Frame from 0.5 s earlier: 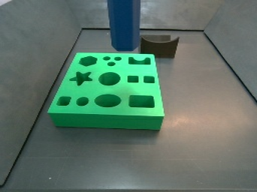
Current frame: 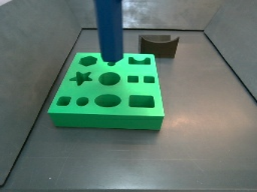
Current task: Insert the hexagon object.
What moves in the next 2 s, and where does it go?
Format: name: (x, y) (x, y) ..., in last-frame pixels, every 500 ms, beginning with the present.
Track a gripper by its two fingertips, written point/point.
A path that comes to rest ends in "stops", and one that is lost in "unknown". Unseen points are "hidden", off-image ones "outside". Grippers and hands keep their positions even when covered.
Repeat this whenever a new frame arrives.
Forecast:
blue hexagonal peg: (109, 22) (92, 27) (82, 34) (82, 34) (85, 37)
robot gripper: outside (77, 14)/(102, 16) (69, 18)/(90, 23) (70, 19)/(88, 25) (74, 24)/(93, 29)

